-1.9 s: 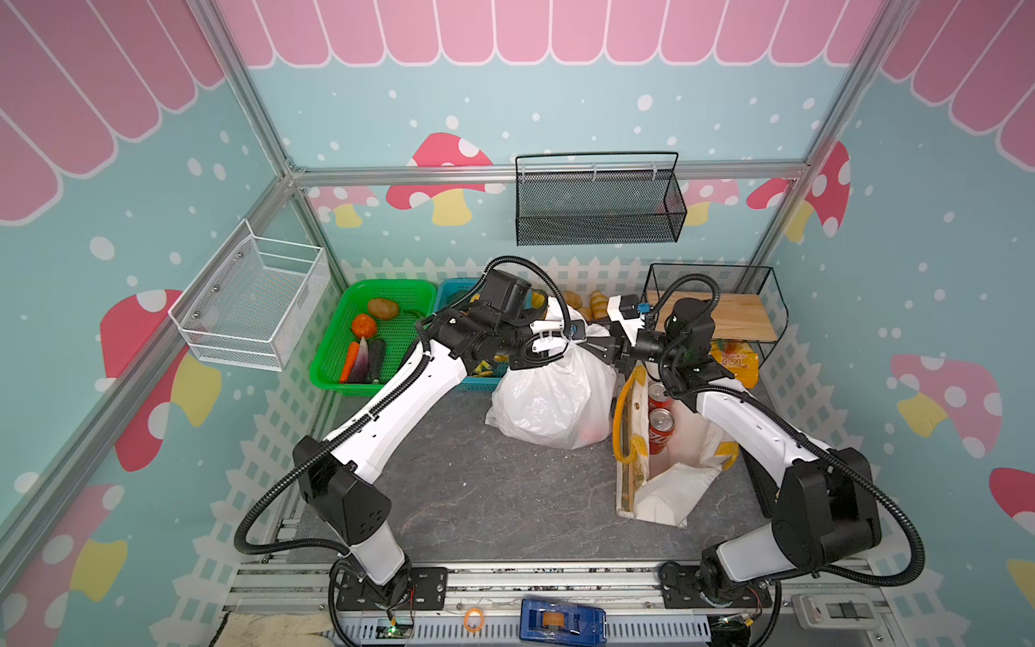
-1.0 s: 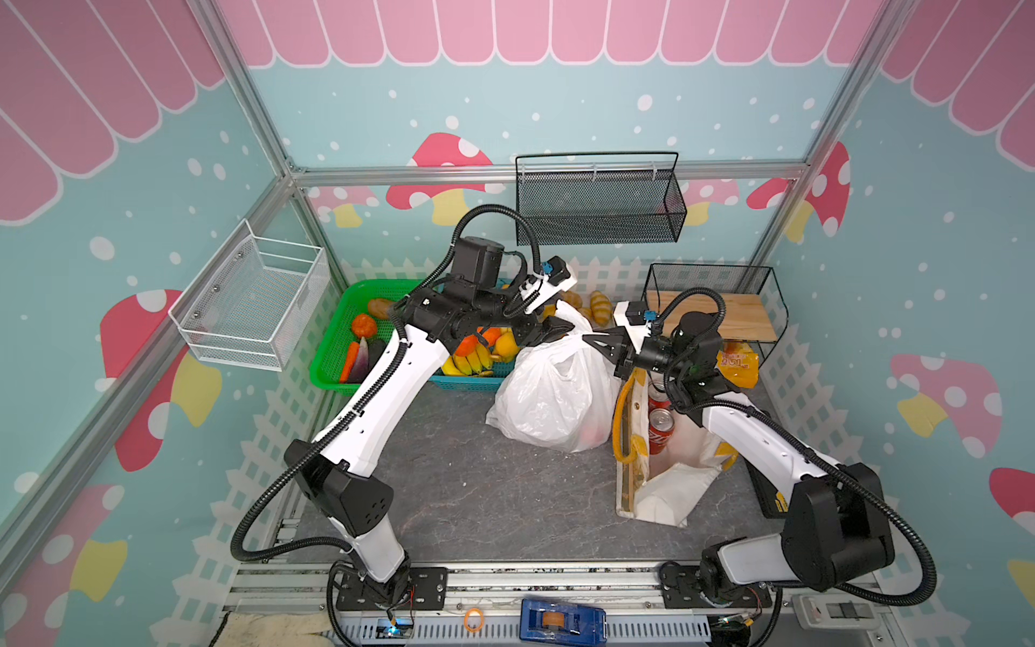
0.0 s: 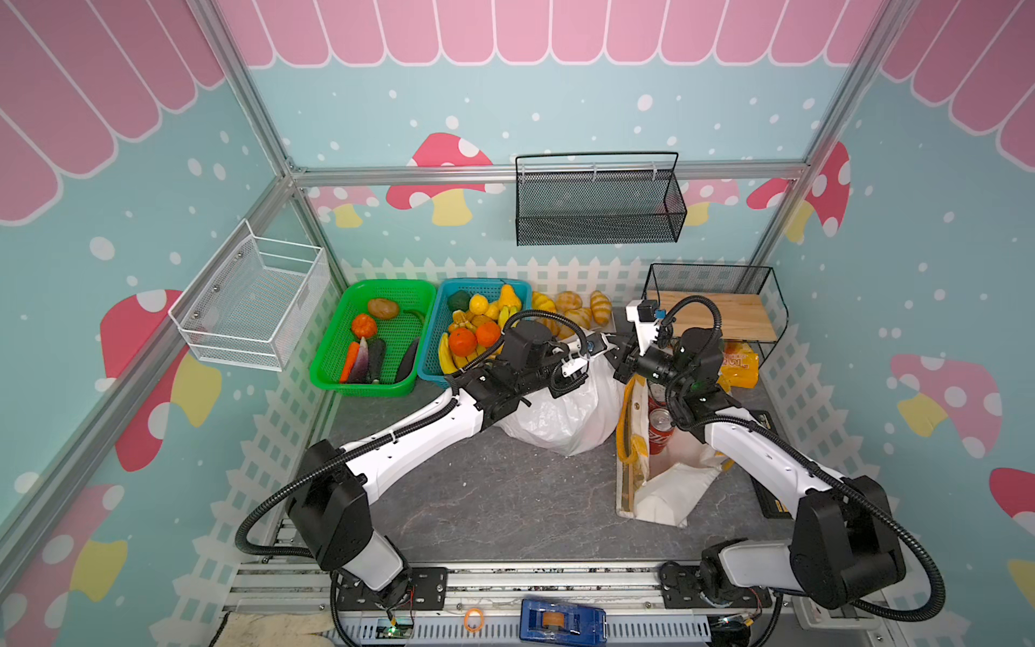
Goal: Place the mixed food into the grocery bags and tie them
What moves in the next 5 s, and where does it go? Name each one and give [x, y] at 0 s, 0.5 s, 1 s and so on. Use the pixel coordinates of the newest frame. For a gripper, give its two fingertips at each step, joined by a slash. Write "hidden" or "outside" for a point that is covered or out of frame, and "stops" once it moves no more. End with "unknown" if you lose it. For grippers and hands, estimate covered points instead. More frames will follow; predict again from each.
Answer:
robot's left gripper: [589, 356]/[589, 356] [583, 357]/[583, 358] [583, 358]/[583, 358] [583, 360]/[583, 361] [567, 359]/[575, 386] [568, 324]/[581, 353] [579, 349]/[579, 349] [581, 358]/[581, 359] [581, 357]/[581, 358] [579, 357]/[579, 357] [564, 346]/[569, 367]
robot's right gripper: [595, 337]/[595, 337] [594, 340]/[599, 335] [590, 344]/[605, 327] [585, 342]/[590, 335] [589, 340]/[589, 340] [591, 342]/[591, 341] [592, 343]/[592, 341] [590, 365]/[604, 335] [587, 365]/[595, 347] [584, 360]/[585, 358] [588, 354]/[588, 354]

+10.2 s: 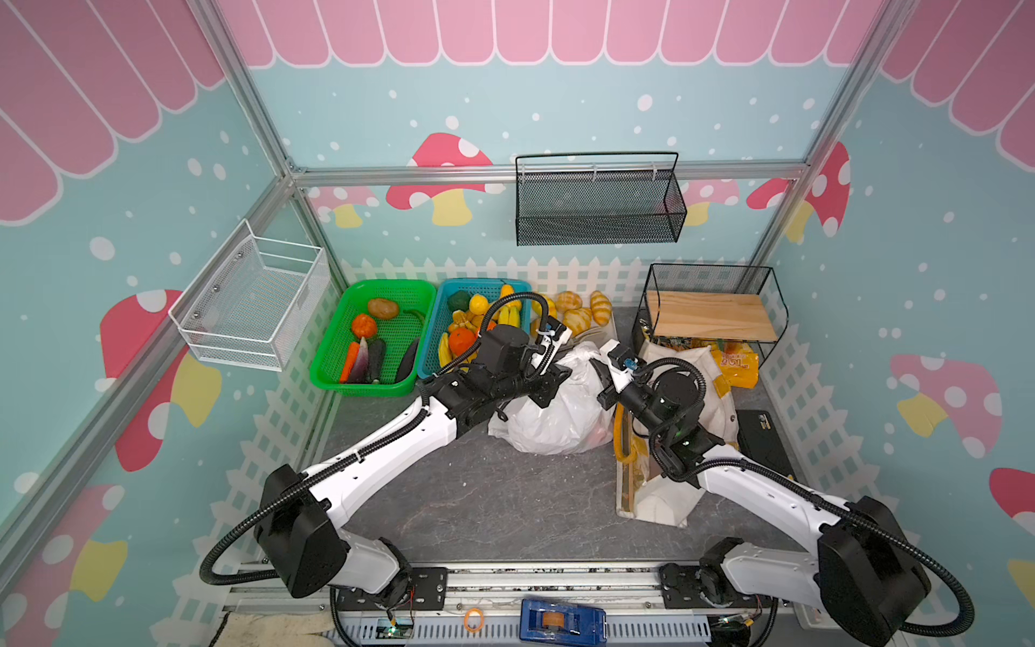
robot's right gripper: [588, 353]/[588, 352] [585, 356]/[585, 356] [585, 358]/[585, 358] [587, 364]/[599, 352] [573, 374]/[586, 355] [577, 366]/[588, 348] [575, 363]/[579, 355] [581, 359]/[581, 358] stops

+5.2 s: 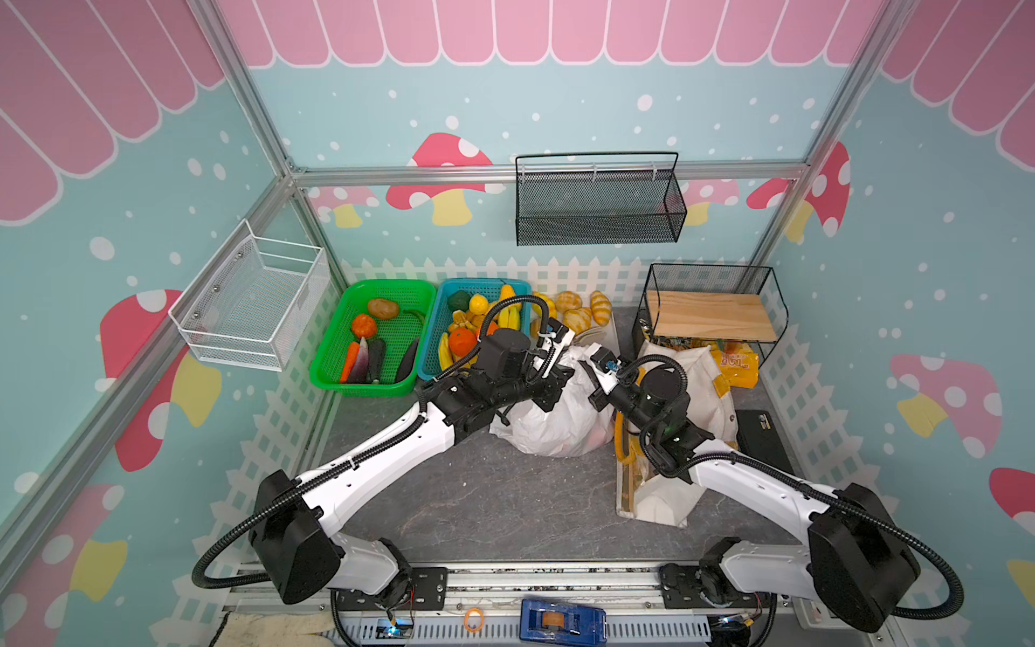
white plastic bag: [555, 404] [547, 422] [541, 430] [539, 436] [540, 439] [541, 441] [542, 442] stops
robot's left gripper: [573, 372]/[573, 372] [579, 395]/[580, 396] [550, 402]/[571, 419] [549, 407]/[553, 410] [582, 410]/[593, 419] [546, 393]/[571, 418] [555, 420]/[560, 425] [584, 419]/[592, 426] [560, 411]/[582, 437] [547, 416]/[553, 422] [587, 428]/[591, 431]
robot's right gripper: [578, 356]/[578, 356] [561, 371]/[561, 370] [558, 382]/[559, 381] [560, 378]/[560, 378] [561, 384]/[561, 384] [563, 386]/[563, 386] stops

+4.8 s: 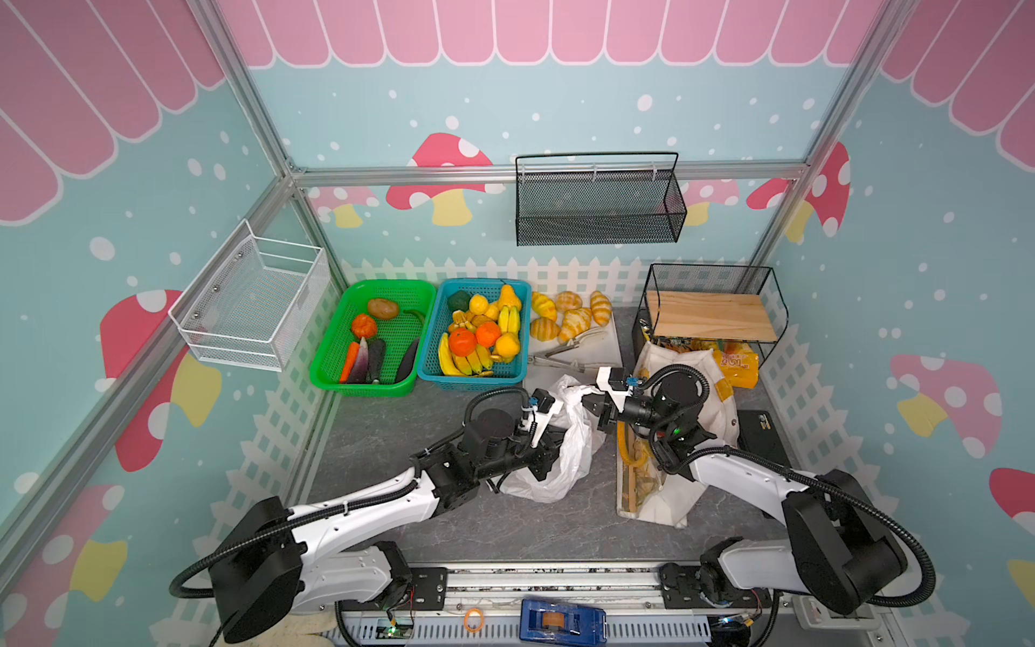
robot's left gripper: [573, 435]/[576, 438] [588, 422]/[596, 429] [562, 428]/[577, 447] [540, 412]/[548, 420] [559, 413]/[567, 424] [563, 414]/[570, 428] [565, 413]/[570, 422] [565, 410]/[571, 420] [567, 413]/[569, 417] stops
robot's right gripper: [567, 390]/[567, 390] [568, 397]/[568, 397] [570, 404]/[571, 404] [570, 406]/[570, 406] [570, 407]/[570, 407] [570, 408]/[570, 407] [570, 408]/[570, 407] [570, 408]/[570, 407] [570, 408]/[570, 408] [570, 408]/[570, 408] [581, 402]/[588, 390]

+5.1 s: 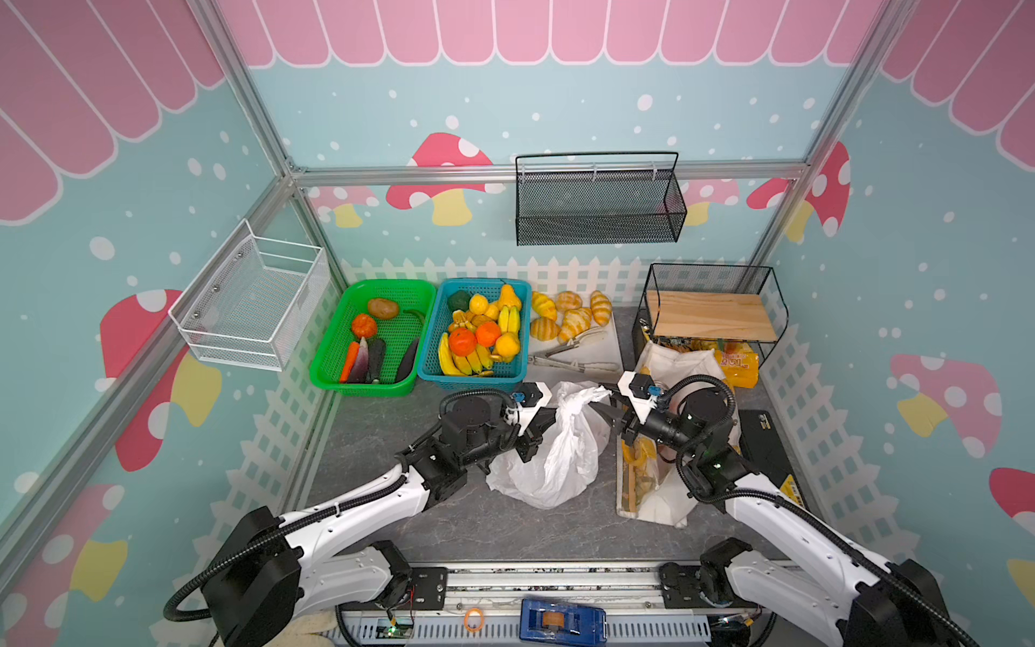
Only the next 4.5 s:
robot's left gripper: [562, 414]/[563, 414] [563, 412]/[563, 412] [563, 412]/[563, 412] [560, 410]/[560, 410] [543, 412]/[543, 412] [528, 412]/[528, 412] [502, 409]/[502, 409] [477, 420]/[477, 420] [468, 412]/[490, 424] [456, 395]/[488, 407]
robot's right gripper: [589, 400]/[598, 387] [598, 409]/[610, 394] [600, 407]/[608, 396] [604, 401]/[604, 401] [611, 402]/[611, 401] [618, 392]/[618, 392] [617, 382]/[618, 381] [623, 389]/[623, 389] [614, 385]/[628, 377] [541, 411]/[569, 382]

